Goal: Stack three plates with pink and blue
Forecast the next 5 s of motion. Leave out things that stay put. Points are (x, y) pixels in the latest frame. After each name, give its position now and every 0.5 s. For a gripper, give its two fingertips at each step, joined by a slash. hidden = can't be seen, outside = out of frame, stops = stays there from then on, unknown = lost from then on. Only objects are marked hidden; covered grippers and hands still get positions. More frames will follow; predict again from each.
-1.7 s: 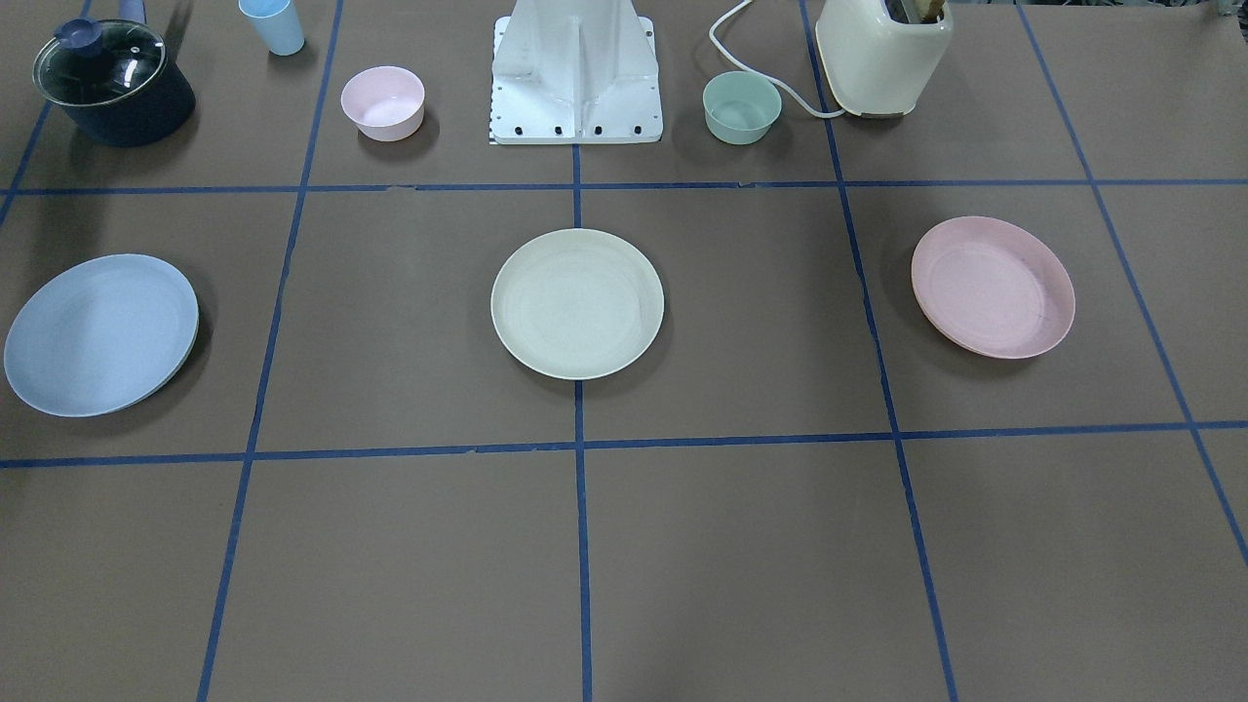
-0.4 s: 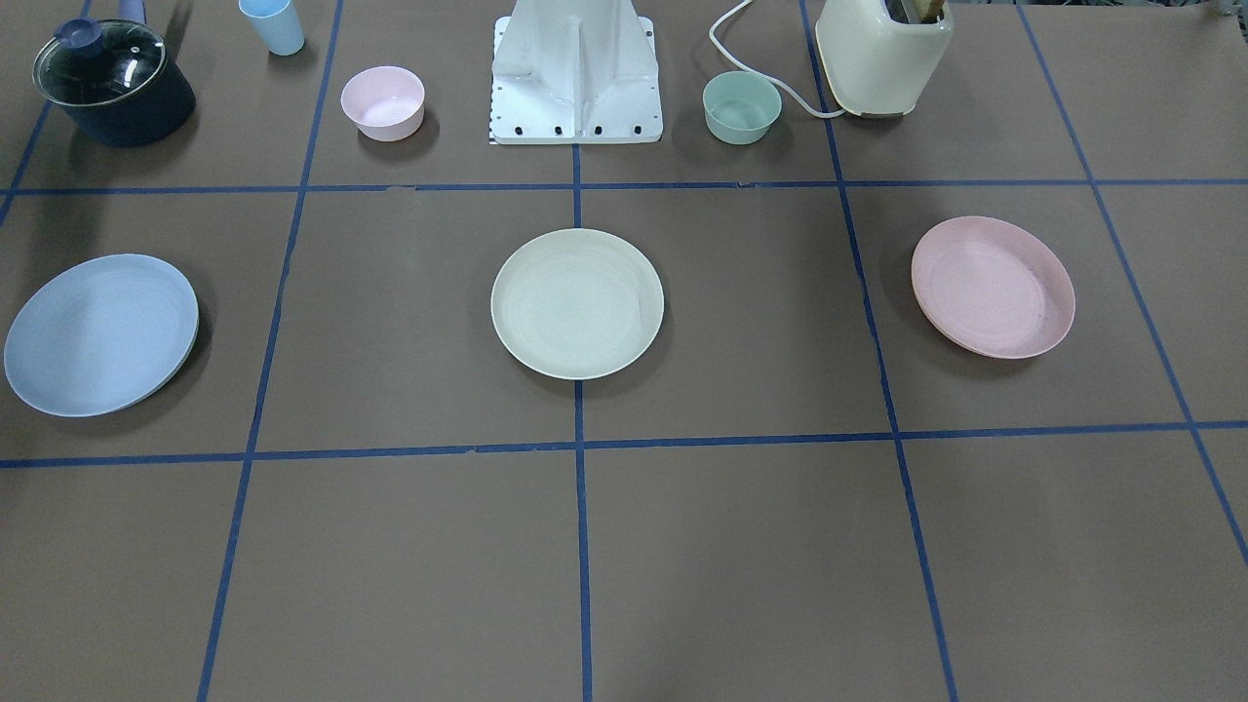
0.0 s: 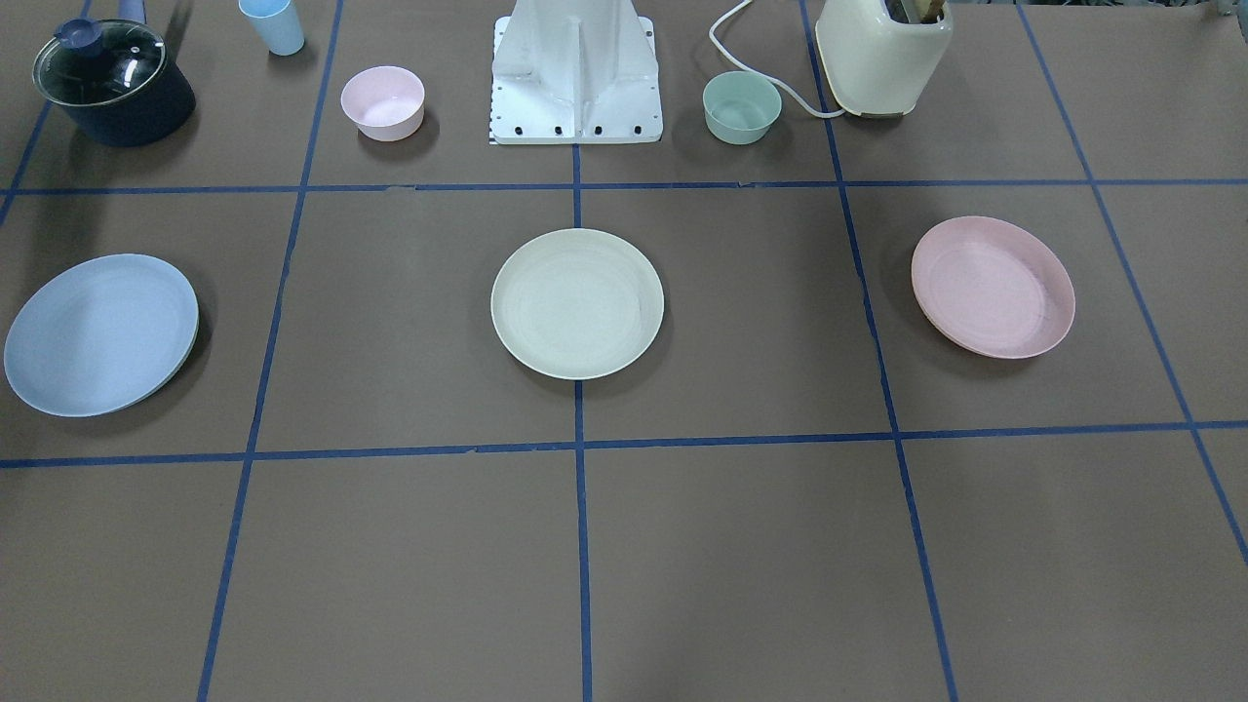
pink plate: (993, 287) (993, 287) (993, 287) (993, 287) (993, 287) (993, 287) (985, 286) (957, 282) (928, 279) (787, 282) (640, 285)
robot's left gripper: outside outside/(1207, 252) (1176, 297)/(1114, 273) (1143, 311)/(1089, 289) (1111, 313)/(1061, 292) (1087, 311)/(1046, 293) (1069, 308)/(1044, 296) (1052, 303)/(1050, 302) (1006, 284)/(1003, 283) (846, 277)/(843, 276) (698, 278)/(695, 278)

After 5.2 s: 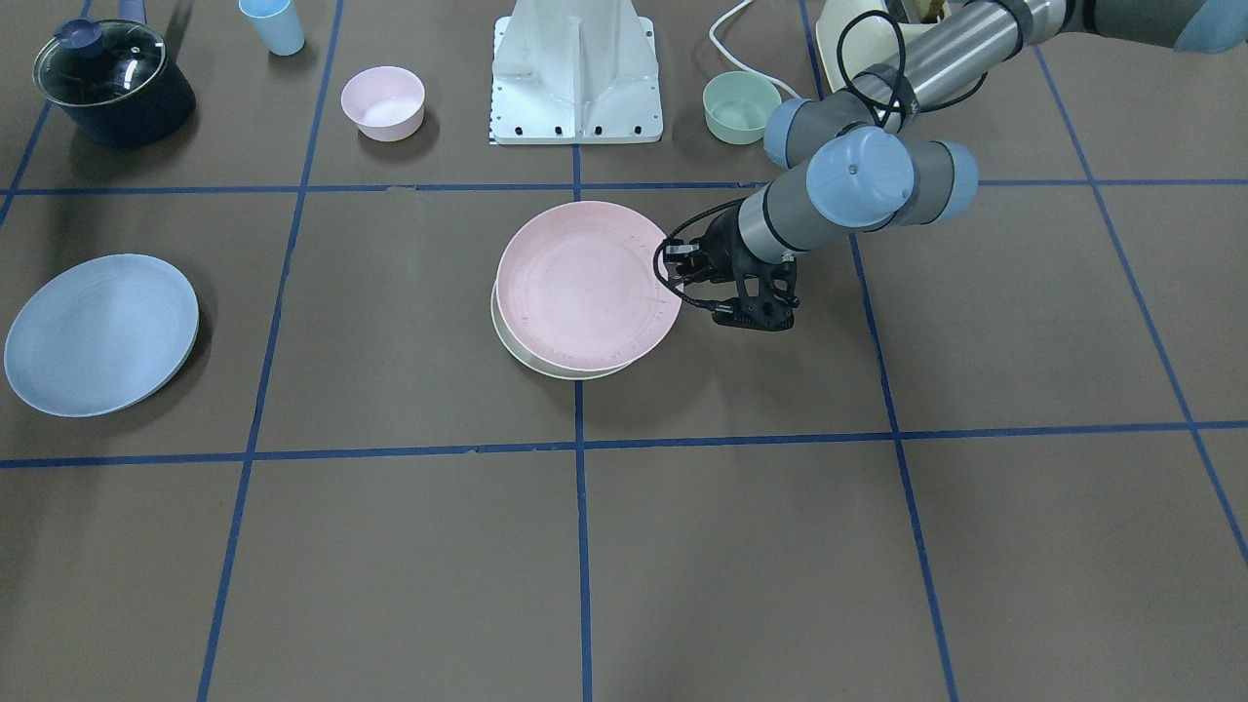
blue plate: (101, 335) (101, 335) (101, 335) (101, 335) (101, 335) (101, 335) (101, 335) (102, 335) (104, 334) (105, 334) (153, 337)
robot's left gripper: (677, 280)/(674, 280) (652, 280)/(649, 280) (652, 279)/(643, 277) (671, 279)/(623, 265) (685, 284)/(633, 268) stops
robot's right gripper: outside outside outside outside (24, 281)/outside (22, 315)/outside (44, 321)/outside (52, 324)/outside (56, 327)/outside (44, 332)/(21, 335) (56, 328)/(51, 329)

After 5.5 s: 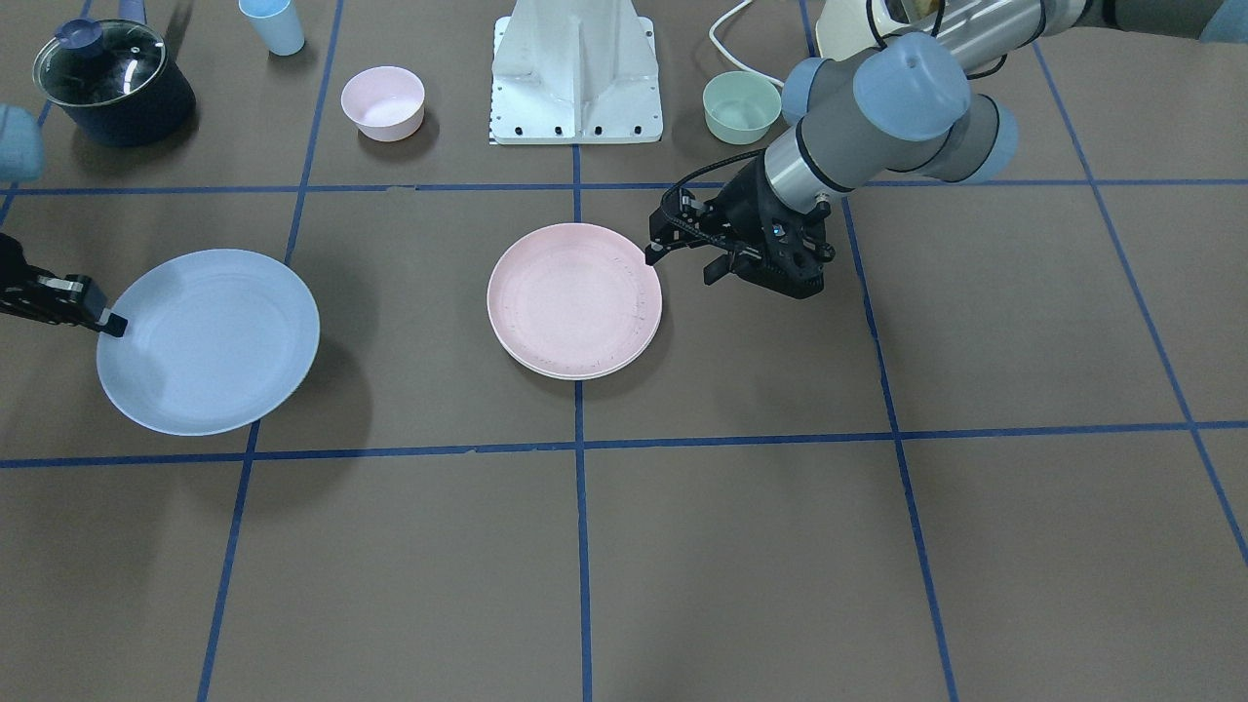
blue plate: (209, 341) (429, 317) (506, 296) (558, 275) (578, 270) (575, 282) (575, 296) stops
robot's left gripper: (703, 278)/(650, 259) (763, 299)/(710, 282) (835, 318)/(781, 300) (843, 323)/(790, 304) (844, 323)/(791, 305) (844, 323)/(791, 305) (844, 323)/(792, 305) (865, 325)/(812, 306) (978, 339)/(925, 315) (1153, 337)/(1093, 310) outside/(1215, 300)
robot's right gripper: (127, 327)/(124, 327) (340, 302)/(337, 302) (481, 253)/(478, 253) (504, 247)/(501, 247) (504, 252)/(501, 252) (499, 257)/(496, 257) (510, 266)/(481, 264) (449, 296)/(394, 289) (291, 329)/(228, 326) (55, 331)/outside outside

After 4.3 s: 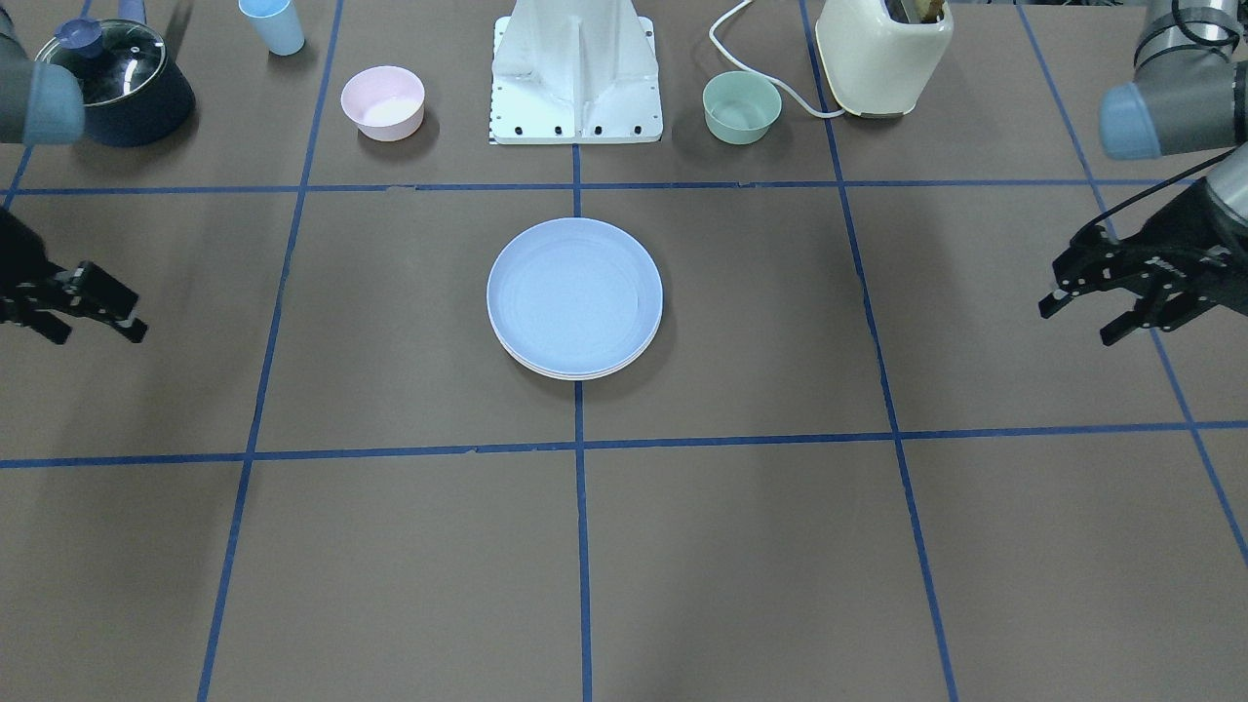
robot's left gripper: (1097, 339)/(1040, 314) (1238, 329)/(1167, 304) outside/(1210, 293) outside/(1189, 296) outside/(1187, 295) outside/(1187, 293) outside/(1188, 276) outside/(1190, 271) outside/(1190, 273) outside/(1193, 262) outside/(1209, 241)
robot's right gripper: (146, 334)/(75, 336) outside outside outside outside outside outside stops

